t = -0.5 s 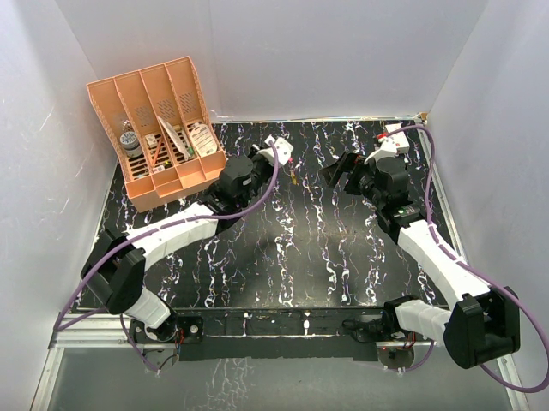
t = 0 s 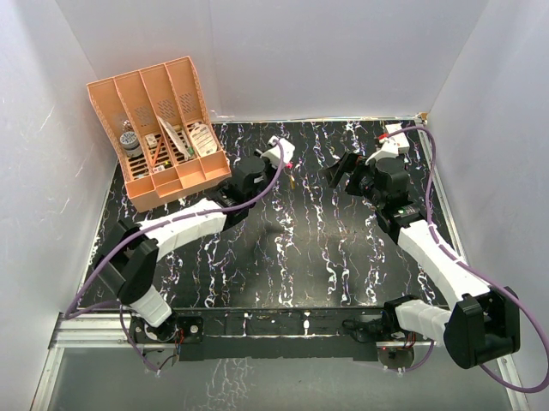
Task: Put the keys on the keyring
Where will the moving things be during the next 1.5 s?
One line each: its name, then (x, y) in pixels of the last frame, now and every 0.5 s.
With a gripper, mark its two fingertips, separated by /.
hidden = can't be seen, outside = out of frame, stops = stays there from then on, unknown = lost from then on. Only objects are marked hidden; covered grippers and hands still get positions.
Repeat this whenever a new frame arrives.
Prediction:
keyring with pink strap and brass key: (289, 173) (298, 181) (292, 191) (286, 200)
robot's left gripper: (268, 159)/(269, 160) (279, 174)/(280, 175) (273, 186)/(281, 192) (247, 169)/(275, 180)
robot's right gripper: (325, 170)/(350, 175) (339, 164)/(366, 173) (340, 164)/(366, 173) (334, 169)/(360, 176)

